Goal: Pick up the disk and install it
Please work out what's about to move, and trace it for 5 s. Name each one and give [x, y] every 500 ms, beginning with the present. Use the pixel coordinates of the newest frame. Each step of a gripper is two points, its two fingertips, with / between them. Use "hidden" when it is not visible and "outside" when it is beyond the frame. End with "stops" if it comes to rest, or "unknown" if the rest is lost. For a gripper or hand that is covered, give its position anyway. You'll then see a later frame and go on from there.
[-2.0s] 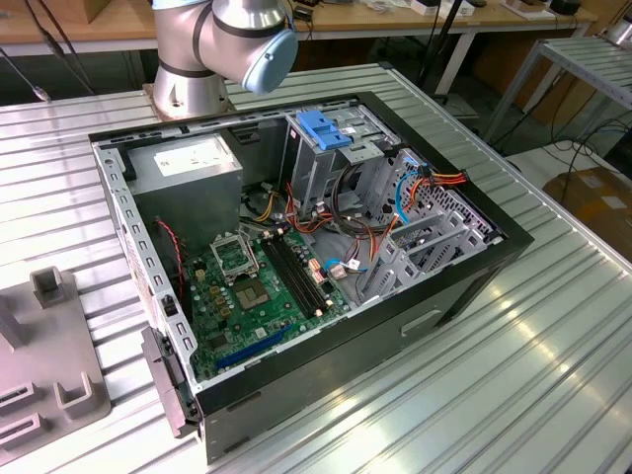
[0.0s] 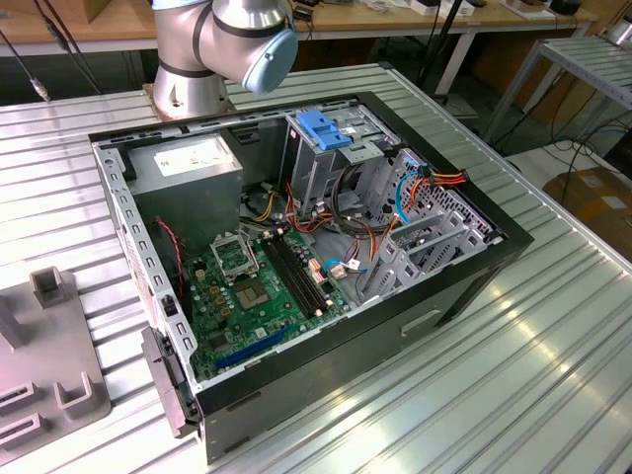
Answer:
hard disk in blue caddy: hidden hidden hidden hidden [6, 158] [10, 144] [16, 126] [22, 108] [29, 96] [37, 89] [45, 87]

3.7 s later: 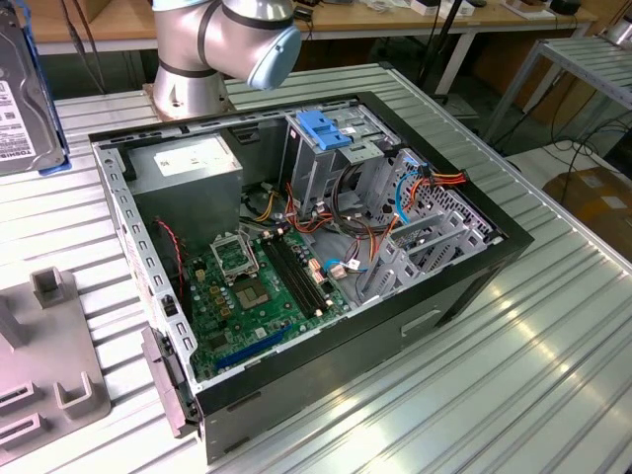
hard disk in blue caddy: [25, 101] [32, 93] [40, 88] [48, 87] [57, 85] [65, 84] [76, 83] [87, 81] [104, 80] [123, 78] [140, 77]
gripper: outside outside outside outside outside [8, 39]/[14, 58] [25, 38]/[32, 56] [44, 37]/[51, 55] [61, 37]/[69, 55] [82, 36]/[91, 54] [103, 36]/[112, 53]

